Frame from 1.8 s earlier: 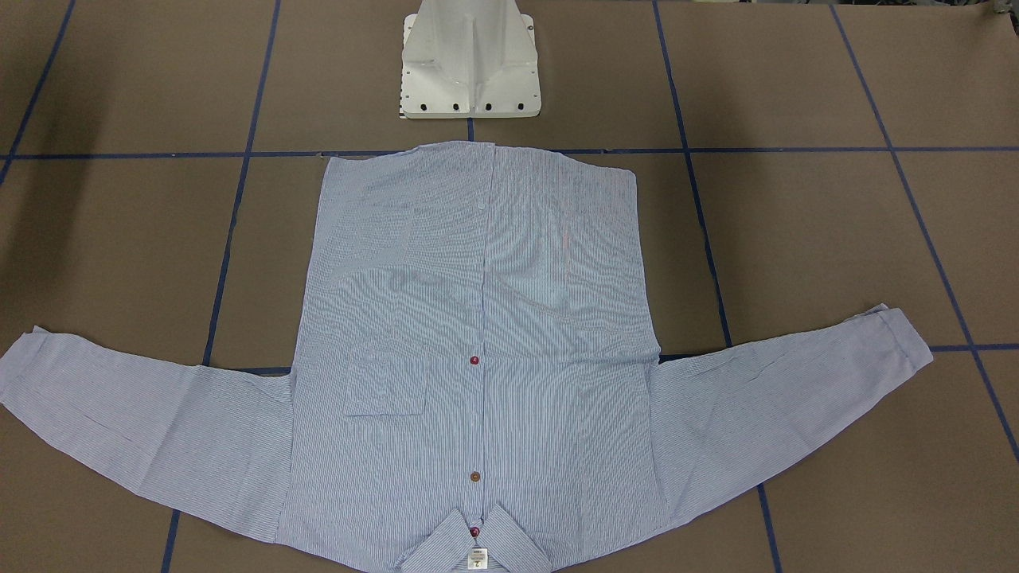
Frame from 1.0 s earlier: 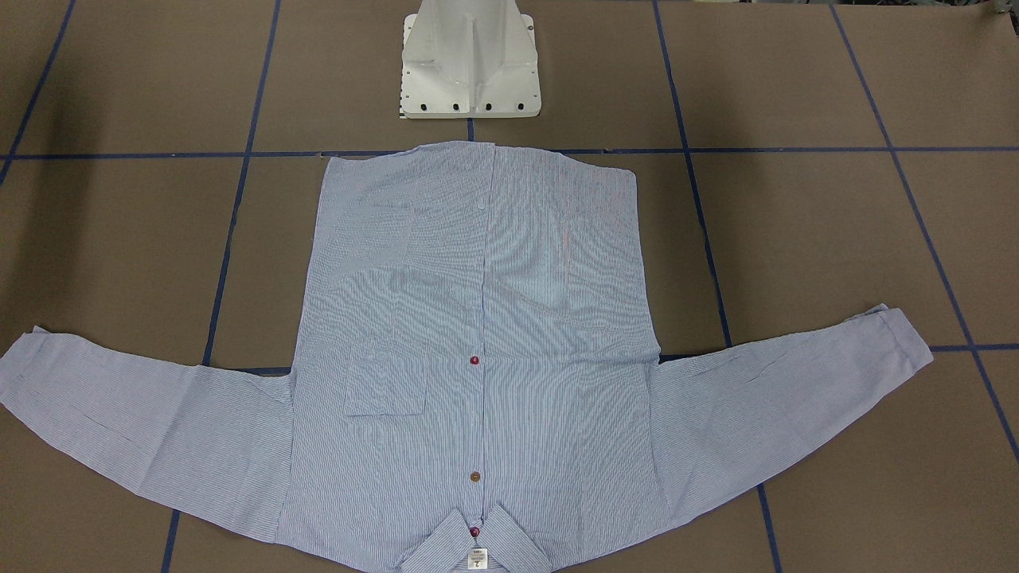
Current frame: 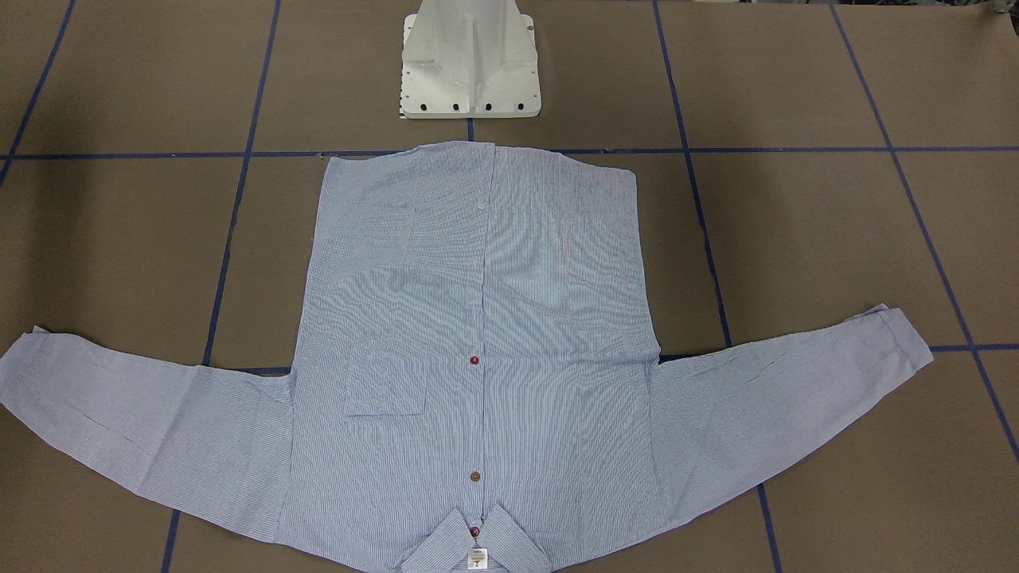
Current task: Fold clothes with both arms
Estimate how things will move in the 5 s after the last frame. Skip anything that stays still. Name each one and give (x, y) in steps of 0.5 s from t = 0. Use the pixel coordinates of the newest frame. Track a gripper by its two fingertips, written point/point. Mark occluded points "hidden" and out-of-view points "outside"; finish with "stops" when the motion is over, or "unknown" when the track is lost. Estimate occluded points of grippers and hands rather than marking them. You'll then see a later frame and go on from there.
robot's right gripper: outside outside outside outside (11, 322)/outside (26, 334)/(1, 329) (36, 348)/(14, 344) (34, 349)/(19, 346) (27, 348)/(21, 347) (26, 347)/(10, 344) (31, 347)/(2, 340)

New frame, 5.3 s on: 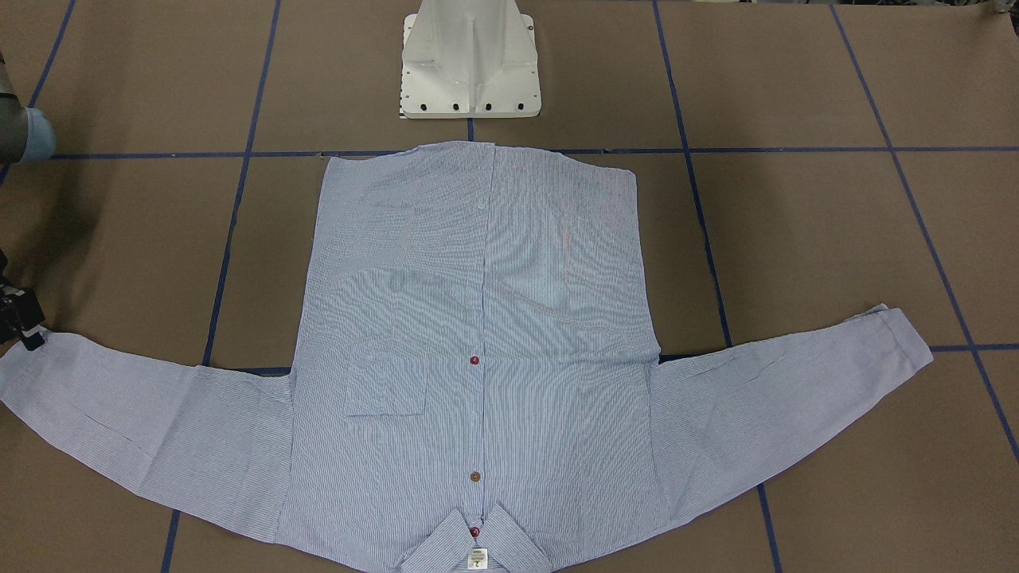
light blue striped shirt: (470, 379) (470, 379) (471, 379) (476, 379) (486, 378) (505, 375) (523, 373) stops
robot's left gripper: outside outside outside outside outside outside outside outside outside outside outside/(1010, 223)
robot's right gripper: (36, 348)/(7, 342) (42, 348)/(16, 342) (40, 347)/(32, 345) (61, 345)/(60, 344) (162, 372)/(161, 372) (349, 371)/(348, 371) (495, 371)/(494, 371) (538, 369)/(537, 369) (573, 367)/(555, 366) (585, 377)/(512, 365) (439, 395)/(355, 390)

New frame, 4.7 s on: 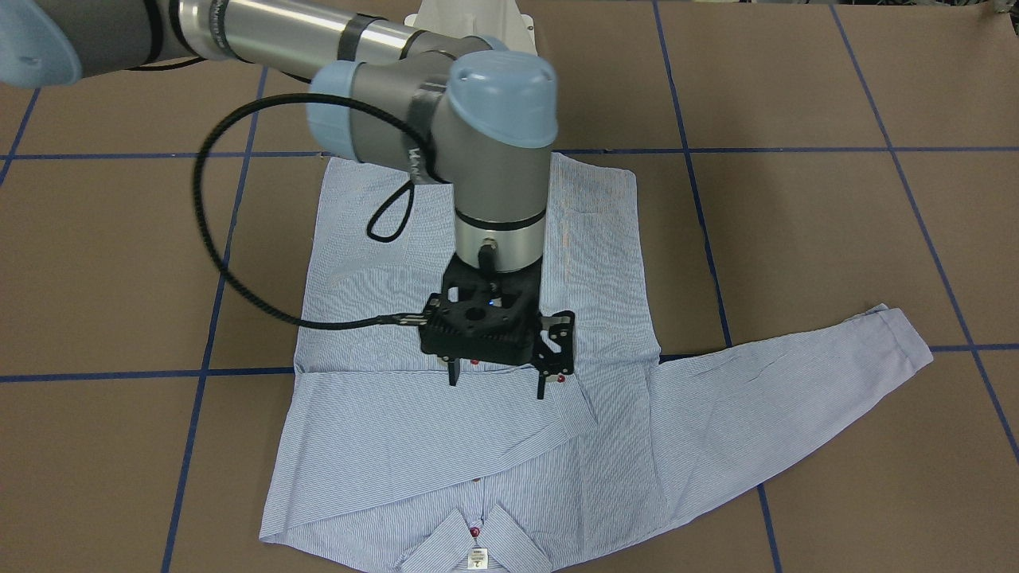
light blue striped shirt: (525, 372) (525, 372) (525, 372) (525, 372) (525, 372) (525, 372) (525, 372) (524, 372) (521, 372) (506, 370) (491, 369)
robot's left gripper: outside outside/(981, 235) (999, 297)/(940, 279) (950, 307)/(912, 302) (909, 317)/(876, 314) (907, 316)/(876, 314) (904, 319)/(881, 317) (892, 320)/(891, 320) (866, 310)/(866, 310) (823, 312)/(822, 312) (636, 310)/(635, 310)
robot's right gripper: (544, 391)/(465, 379) (310, 375)/(224, 377) (35, 315)/outside outside outside outside stops

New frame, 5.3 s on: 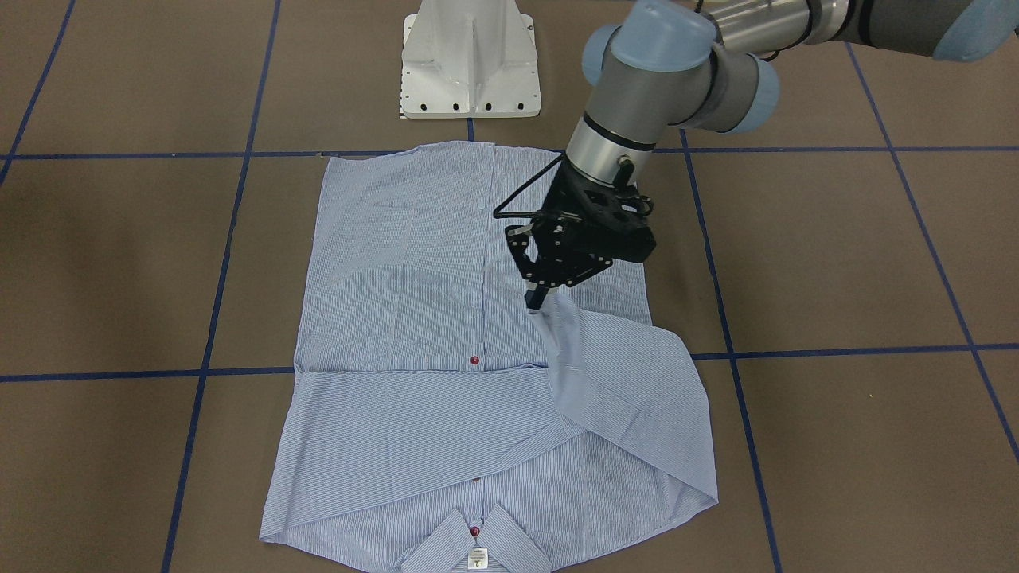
robot's left gripper: (535, 305)/(535, 305) (465, 310)/(464, 310) (456, 313)/(447, 312) (477, 297)/(412, 277) (514, 236)/(453, 204) (599, 199)/(541, 169) (663, 192)/(607, 174) (648, 181)/(598, 171) (651, 189)/(602, 182) (645, 186)/(600, 180) (638, 184)/(601, 181)
robot's right gripper: outside outside outside outside (5, 248)/outside (179, 186)/(112, 191) (279, 149)/(222, 148) (291, 146)/(234, 144) stops

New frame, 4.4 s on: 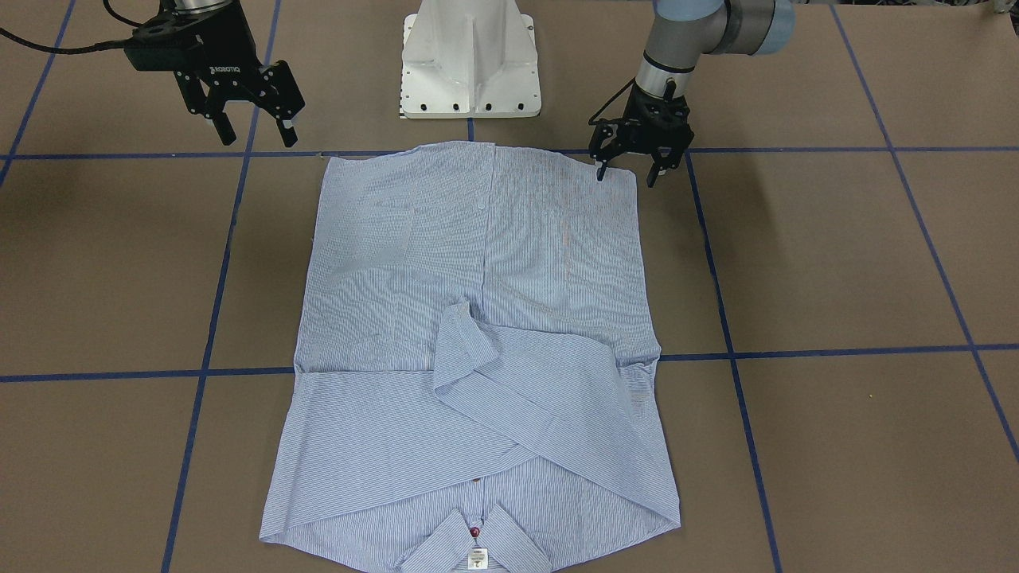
robot's left gripper: (646, 186)/(600, 180) (638, 184)/(600, 181) (638, 183)/(601, 181) (637, 183)/(601, 180) (635, 183)/(601, 181) (636, 184)/(603, 181) (635, 184)/(605, 182) (625, 184)/(611, 183) (617, 181)/(617, 181) (620, 152)/(620, 152) (615, 144)/(615, 144)
robot's right gripper: (291, 147)/(234, 145) (291, 147)/(234, 145) (292, 147)/(235, 145) (292, 147)/(235, 145) (292, 147)/(235, 145) (292, 147)/(235, 145) (291, 147)/(234, 145) (291, 147)/(234, 145) (291, 147)/(234, 145) (291, 147)/(235, 145) (313, 148)/(261, 143)

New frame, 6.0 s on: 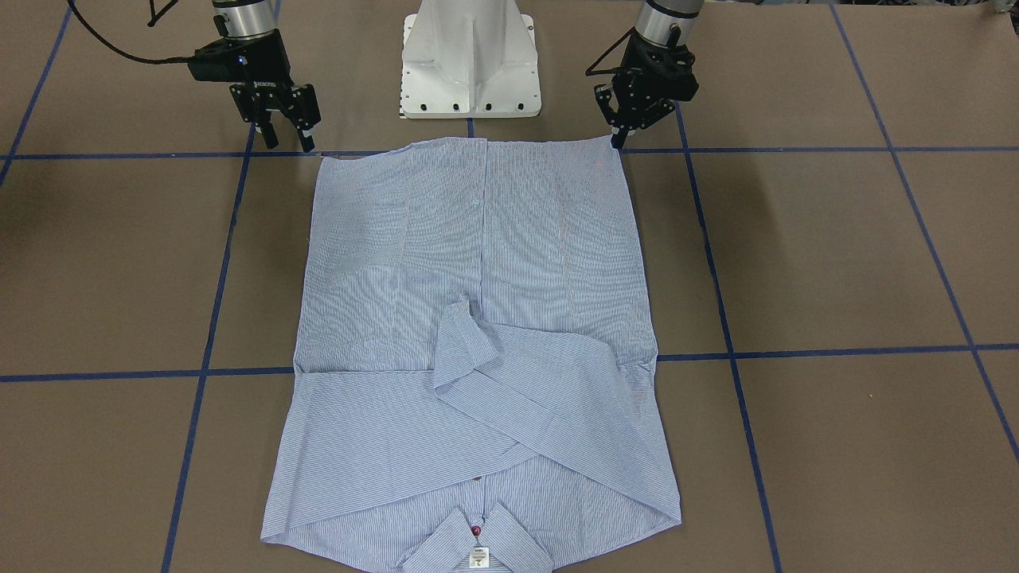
light blue striped shirt: (474, 363) (474, 363) (474, 363) (474, 363) (474, 363) (473, 327) (469, 262) (471, 253) (476, 279) (478, 309) (479, 339)
robot's left gripper: (615, 147)/(615, 147) (616, 148)/(616, 148) (616, 147)/(616, 147) (615, 145)/(615, 145) (614, 144)/(614, 144) (609, 130)/(609, 130) (607, 44)/(607, 44) (620, 41)/(620, 41) (638, 156)/(637, 156) (652, 226)/(652, 226) (639, 283)/(639, 283)
robot's right gripper: (310, 152)/(274, 149) (327, 157)/(300, 153) (336, 165)/(314, 162) (333, 165)/(319, 163) (328, 166)/(325, 165) (321, 155)/(320, 155) (293, 65)/(292, 65) (294, 64)/(293, 64) (292, 149)/(291, 149) (277, 272)/(277, 272) (277, 335)/(276, 334)

